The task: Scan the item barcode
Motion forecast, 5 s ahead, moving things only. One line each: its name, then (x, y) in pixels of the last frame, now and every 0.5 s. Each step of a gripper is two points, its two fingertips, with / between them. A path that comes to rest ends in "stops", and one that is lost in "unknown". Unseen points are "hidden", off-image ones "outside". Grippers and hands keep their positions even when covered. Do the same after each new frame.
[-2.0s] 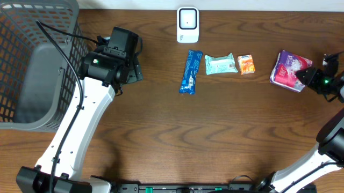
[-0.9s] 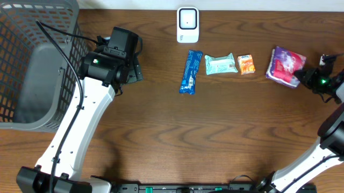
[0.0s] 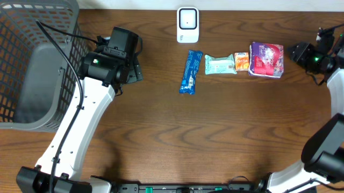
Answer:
purple and pink soft pack: (266, 60) (266, 60) (266, 60) (270, 64) (271, 65) (271, 65) (271, 65) (269, 66) (276, 62) (259, 37) (230, 17)
right gripper: (288, 50)/(290, 55) (272, 64)/(275, 68) (274, 64)/(276, 68) (294, 42)/(298, 56) (290, 49)/(293, 59) (281, 61)/(291, 77) (279, 65)/(288, 80) (275, 72)/(279, 78) (284, 68)/(288, 73) (268, 43)/(271, 50) (239, 21)/(242, 27)

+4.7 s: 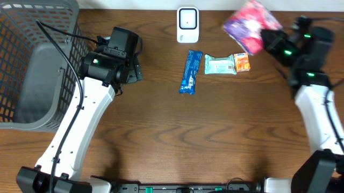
purple and pink soft pack: (252, 27) (216, 10) (191, 8) (185, 17) (186, 20) (213, 14) (282, 31) hidden hidden hidden hidden
right gripper: (261, 33)/(264, 41) (225, 13)/(227, 18) (200, 9)/(202, 13) (194, 19)/(196, 24) (196, 23)/(198, 27) (225, 16)/(228, 20) (293, 31)/(296, 36) outside outside outside outside

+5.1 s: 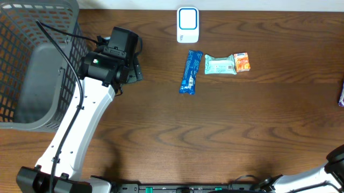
right gripper: outside outside outside outside outside outside (295, 44)/(297, 56) (270, 48)/(274, 58) (253, 51)/(258, 57) (249, 54)/(254, 58) (244, 58)/(248, 63)

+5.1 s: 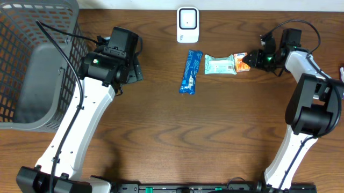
small orange packet: (242, 62) (246, 60) (254, 59) (243, 58) (218, 60) (211, 58) (204, 53) (196, 31) hidden hidden hidden
right gripper: (243, 59)/(247, 64) (249, 58)/(252, 62) (257, 57)/(259, 61) (246, 56)/(248, 59) (220, 57)/(222, 60) (214, 55)/(216, 58) (206, 51)/(209, 53) (199, 30)/(201, 34) (190, 21)/(193, 23) (184, 22)/(188, 21) (182, 24)/(187, 22)

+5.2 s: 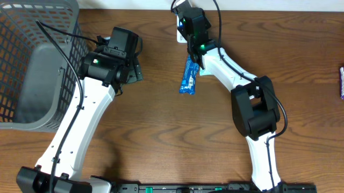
small orange packet: hidden hidden hidden (325, 70) (331, 83) stops
mint green wipes packet: (215, 66) (215, 66) (215, 66) (215, 66) (215, 66) (215, 66) (215, 67) (215, 68) (213, 76) (209, 89) (208, 91)
right gripper: (182, 25)/(187, 23) (201, 23)/(206, 23) (268, 44)/(274, 46) (318, 61)/(326, 66) (310, 60)/(326, 71) (268, 51)/(282, 61) (229, 49)/(235, 54) (217, 58)/(226, 61) (210, 68)/(219, 69) (204, 77)/(213, 79) (205, 87)/(214, 88)

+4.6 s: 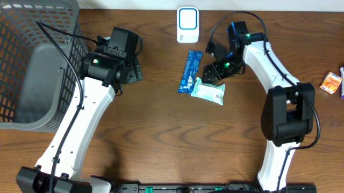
mint green wipes packet: (208, 91) (208, 91) (207, 89) (211, 84) (219, 81) (219, 81) (217, 80) (234, 67) (256, 51) (248, 63) (235, 73)
right gripper: (203, 79)/(212, 81) (206, 89)/(215, 90) (206, 91)/(214, 92) (209, 82)/(218, 86) (217, 74)/(229, 81) (217, 72)/(224, 78) (216, 78)/(220, 81) (230, 67)/(234, 69) (249, 51)/(253, 54) (240, 62)/(243, 65) (227, 67)/(232, 70)

